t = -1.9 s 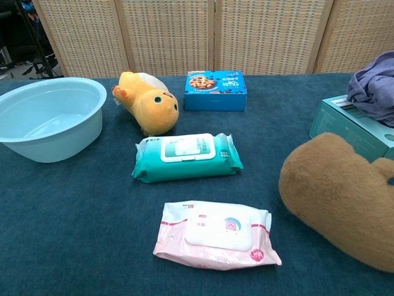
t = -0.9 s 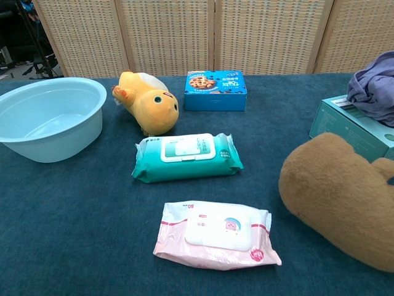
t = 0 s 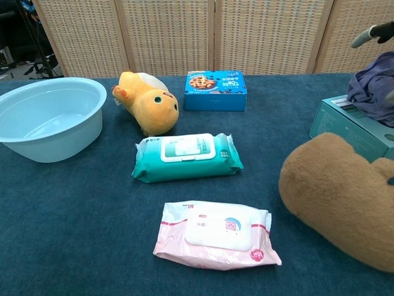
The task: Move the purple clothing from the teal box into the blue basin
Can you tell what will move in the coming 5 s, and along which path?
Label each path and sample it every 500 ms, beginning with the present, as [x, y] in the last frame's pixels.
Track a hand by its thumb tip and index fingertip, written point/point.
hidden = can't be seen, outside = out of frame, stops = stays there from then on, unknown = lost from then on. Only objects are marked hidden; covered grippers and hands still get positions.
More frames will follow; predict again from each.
purple clothing with yellow and black patch: [378, 88] [379, 91] [379, 94] [379, 93] [375, 84] [341, 72] [272, 87] [210, 116] [187, 136] [183, 143] [180, 163]
right robot hand: [387, 99]/[353, 46] [388, 110]/[360, 65] [390, 117]/[366, 73] [386, 108]/[371, 76] [379, 98]/[364, 66] [327, 86]/[313, 53] [253, 101]/[238, 66] [195, 129]/[179, 92] [172, 151]/[157, 109] [175, 159]/[156, 107] [212, 142]/[187, 88]

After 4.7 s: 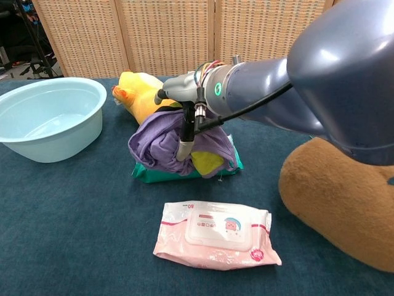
purple clothing with yellow and black patch: [183, 143] [177, 176] [180, 181] [180, 181] [180, 181] [180, 181] [180, 181] [180, 181] [180, 183] [182, 179] [180, 170]
right robot hand: [179, 160]/[157, 102] [235, 130]/[207, 78] [297, 94]/[271, 38] [388, 91]/[393, 31] outside outside outside outside outside outside outside
left robot hand: outside outside outside outside outside [25, 149]/[82, 78] [88, 160]/[148, 105] [130, 184]/[188, 134] [147, 200]/[203, 147] [160, 183]/[188, 152] [163, 166]/[183, 136]

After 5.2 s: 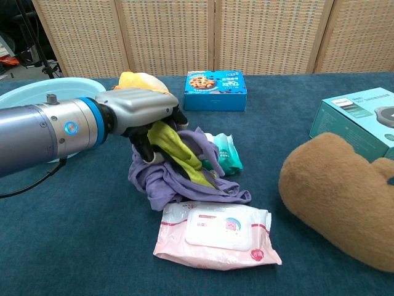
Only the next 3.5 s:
purple clothing with yellow and black patch: [179, 166] [162, 114] [111, 30] [46, 20] [14, 48] [20, 83] [40, 110] [44, 116]
left robot hand: [164, 158]/[181, 129] [158, 118]/[175, 89] outside outside outside outside [1, 76]/[27, 25] outside

